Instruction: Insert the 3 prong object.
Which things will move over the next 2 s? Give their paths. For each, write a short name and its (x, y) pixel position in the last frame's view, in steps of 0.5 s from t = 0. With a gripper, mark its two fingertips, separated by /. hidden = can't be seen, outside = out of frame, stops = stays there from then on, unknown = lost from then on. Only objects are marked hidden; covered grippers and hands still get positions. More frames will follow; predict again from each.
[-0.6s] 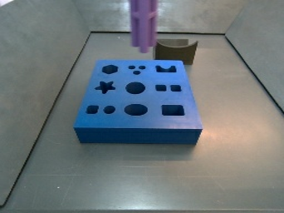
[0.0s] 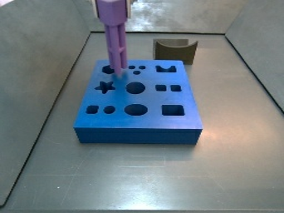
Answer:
purple three-prong peg: (114, 32) (126, 33) (135, 32) (137, 34) (129, 41)
blue board with shaped holes: (138, 101) (138, 101) (138, 101) (137, 101) (132, 101)
gripper: (123, 14)/(104, 14) (135, 21)/(117, 21) (145, 18)/(127, 18) (145, 19)/(127, 19) (137, 33)/(121, 32)

